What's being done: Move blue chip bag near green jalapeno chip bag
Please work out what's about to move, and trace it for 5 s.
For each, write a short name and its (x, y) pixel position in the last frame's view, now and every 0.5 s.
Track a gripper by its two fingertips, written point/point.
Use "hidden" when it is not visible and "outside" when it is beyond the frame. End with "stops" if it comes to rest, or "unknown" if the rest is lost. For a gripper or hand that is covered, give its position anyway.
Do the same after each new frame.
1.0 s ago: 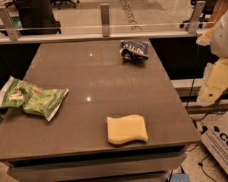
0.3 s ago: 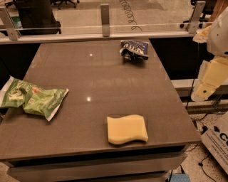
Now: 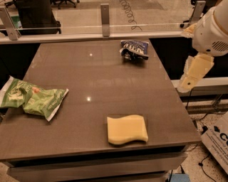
blue chip bag: (134, 50) (134, 50) (134, 50) (134, 50) (134, 51) (130, 51) (125, 51) (121, 50) (118, 48) (108, 52) (95, 68)
robot gripper: (181, 91)/(182, 34) (166, 78)/(169, 27) (156, 68)/(159, 22) (149, 67)/(153, 29) (141, 65)/(147, 36) (136, 62)/(140, 40) (130, 59)/(133, 44) (126, 54)/(127, 44) (122, 47)/(124, 37) (114, 52)/(116, 41) (103, 67)/(105, 57)

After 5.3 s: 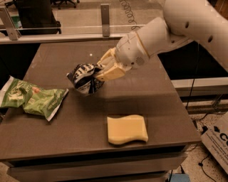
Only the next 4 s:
blue chip bag: (87, 78) (78, 91) (69, 98) (68, 102) (67, 106) stops
green jalapeno chip bag: (33, 98) (30, 99) (24, 100) (22, 100) (20, 101) stops
robot gripper: (96, 77)/(97, 67) (87, 90)/(88, 80) (77, 96)/(78, 86) (76, 105)/(73, 87) (74, 113)/(69, 88) (87, 120)/(75, 73) (101, 111)/(87, 61) (122, 91)/(108, 42) (144, 77)/(135, 27)

